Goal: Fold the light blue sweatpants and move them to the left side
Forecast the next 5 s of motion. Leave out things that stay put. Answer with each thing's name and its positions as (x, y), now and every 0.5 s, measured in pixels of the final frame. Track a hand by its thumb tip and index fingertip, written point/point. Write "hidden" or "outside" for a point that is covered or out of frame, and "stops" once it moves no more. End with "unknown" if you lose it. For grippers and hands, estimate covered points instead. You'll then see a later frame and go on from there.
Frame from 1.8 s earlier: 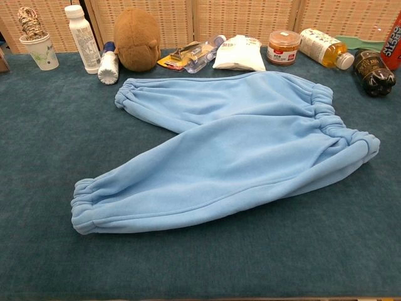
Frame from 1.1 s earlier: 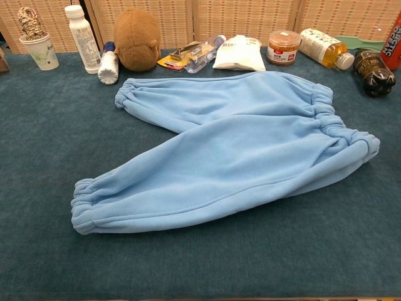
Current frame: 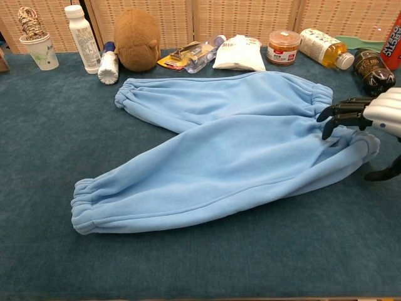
light blue sweatpants: (227, 148) (226, 148) (226, 146) (227, 144) (228, 143) (230, 138) (231, 132) (229, 113) (227, 94) (229, 90) (234, 86)
left robot hand: outside outside (0, 160)/(39, 84) (57, 215)/(110, 126) (93, 234)/(147, 147) (111, 198)/(128, 168) (108, 167)/(115, 151) (104, 119)/(108, 103) (104, 74)/(107, 59) (120, 67)/(123, 54) (129, 70)/(133, 54)
right robot hand: (364, 177)/(323, 139) (345, 154)/(331, 139) (339, 140)/(333, 129) (338, 137)/(335, 127) (341, 135)/(339, 125) (345, 135)/(344, 125) (344, 128)/(344, 117) (332, 96)/(333, 84) (319, 64)/(321, 53) (311, 60)/(313, 49) (314, 58)/(315, 48)

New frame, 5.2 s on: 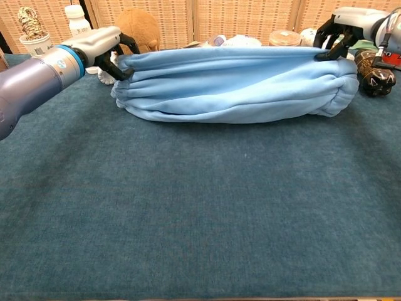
light blue sweatpants: (237, 85) (235, 93) (234, 93) (234, 93) (234, 93) (234, 94) (234, 96) (252, 96) (289, 105) (277, 105) (249, 101)
left robot hand: (133, 71)/(138, 54) (136, 75)/(146, 35) (89, 64)/(106, 4) outside outside outside outside outside outside outside outside
right robot hand: (315, 57)/(316, 48) (323, 66)/(313, 19) (384, 74)/(356, 10) (400, 92)/(363, 33) (370, 118)/(322, 65) (343, 119)/(296, 75) (333, 115)/(307, 86) (353, 104)/(331, 75) (400, 107)/(382, 78) (367, 89)/(348, 59) (293, 71)/(273, 41)

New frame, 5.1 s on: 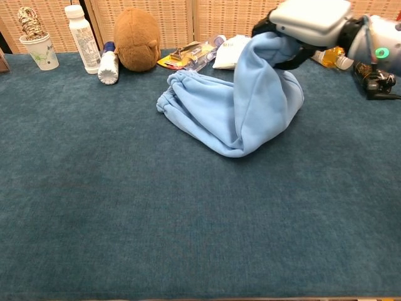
light blue sweatpants: (241, 100) (228, 98) (223, 97) (222, 96) (222, 96) (222, 96) (221, 98) (220, 101) (221, 101) (222, 99) (221, 95)
left robot hand: outside outside outside outside (72, 87)/(110, 15) (152, 93)/(205, 34) (171, 113)/(222, 63) (162, 123)/(209, 73) (172, 125)/(215, 76) (182, 118)/(220, 77) (186, 101)/(213, 74)
right robot hand: (273, 66)/(253, 36) (249, 71)/(221, 25) (255, 65)/(228, 8) outside outside outside outside outside outside outside outside

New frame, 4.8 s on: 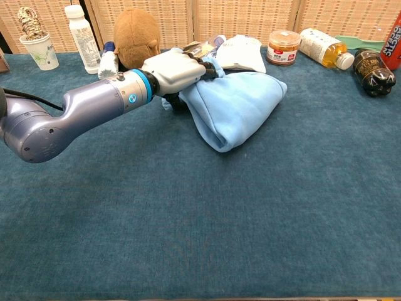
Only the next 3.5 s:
light blue sweatpants: (223, 98) (216, 89) (188, 73) (94, 73) (55, 83) (47, 95) (47, 105) (49, 111)
left robot hand: (187, 107)/(216, 78) (184, 91)/(207, 66) (154, 71)/(176, 41) (54, 73)/(76, 39) (14, 84)/(33, 50) (5, 99)/(24, 67) (6, 115)/(36, 74) (7, 135)/(37, 78)

